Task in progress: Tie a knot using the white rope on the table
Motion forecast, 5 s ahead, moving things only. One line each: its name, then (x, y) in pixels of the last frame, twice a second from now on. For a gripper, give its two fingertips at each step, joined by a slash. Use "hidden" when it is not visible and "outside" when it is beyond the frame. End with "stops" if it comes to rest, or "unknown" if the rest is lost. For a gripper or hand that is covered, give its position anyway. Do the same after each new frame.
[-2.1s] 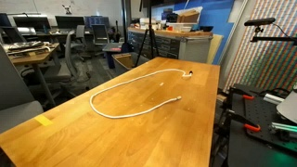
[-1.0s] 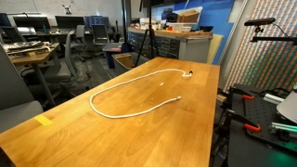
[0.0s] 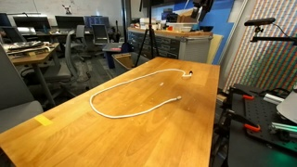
gripper: (200, 21)/(193, 19) (202, 35)/(196, 36) (203, 56)/(196, 56) (198, 59)/(192, 61) (196, 69)/(192, 73) (194, 69)/(190, 73) (192, 69)/(188, 73) (191, 72)/(186, 76) (186, 75)/(181, 80) (192, 75)/(190, 77) (196, 72)/(196, 72)

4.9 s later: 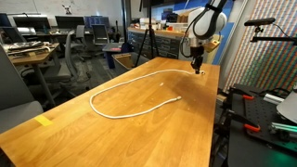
white rope: (138, 94) (137, 94) (143, 95) (139, 104) (134, 112) (131, 116) stops
gripper: (197, 73)/(197, 73) (187, 65)/(187, 65) (197, 74)/(197, 74) (207, 91)/(207, 92) (146, 109)/(146, 113) (144, 95)/(140, 107) (183, 68)/(188, 81) (196, 65)/(208, 76) (199, 53)/(217, 58) (175, 67)/(186, 76) (172, 75)/(178, 81)

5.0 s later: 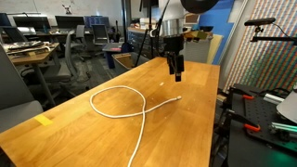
white rope: (131, 116) (131, 116) (131, 116) (130, 116) (129, 116) (126, 116) (118, 111) (112, 106) (112, 109) (112, 114) (111, 115)
gripper: (172, 75)/(178, 81) (177, 78)/(183, 88) (176, 90)/(181, 99) (173, 95)/(176, 102) (174, 97)/(174, 98) (162, 88)/(162, 88) (134, 62)/(134, 63) (115, 48)/(115, 49) (109, 48)/(108, 50) (110, 48)/(108, 58) (115, 48)/(112, 62)

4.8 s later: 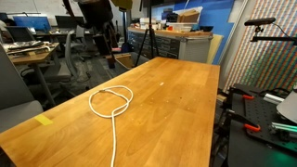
gripper: (115, 48)/(113, 62) (115, 48)/(112, 62) (113, 52)/(113, 63) (116, 53)/(114, 60) (116, 57)/(108, 64) (126, 62)/(117, 69) (126, 66)/(118, 73) (130, 77)/(122, 85) (129, 86)/(125, 90) (126, 89)/(125, 89) (118, 84)/(117, 84)

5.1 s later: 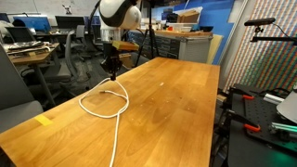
white rope: (108, 113) (106, 112) (106, 118) (106, 118) (105, 118) (104, 118) (105, 118) (107, 116) (113, 112) (123, 106) (143, 96)
gripper: (114, 80)/(113, 80) (110, 75)/(110, 76) (115, 93)/(115, 94) (108, 87)/(101, 92) (110, 78)/(98, 85) (117, 85)/(105, 92) (118, 87)/(112, 91) (120, 85)/(119, 85) (128, 60)/(128, 60) (159, 58)/(159, 58) (184, 56)/(184, 56)

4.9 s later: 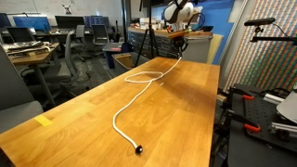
white rope: (142, 97) (153, 89) (162, 81) (162, 78) (158, 86) (159, 89) (160, 89) (158, 93) stops
gripper: (182, 57)/(181, 57) (194, 43)/(193, 43) (208, 24)/(208, 24) (198, 10)/(198, 9) (177, 40)/(177, 40) (180, 47)/(179, 47) (189, 47)/(189, 47) (182, 55)/(178, 56) (169, 44)/(158, 49) (167, 46)/(156, 51) (172, 47)/(161, 52)

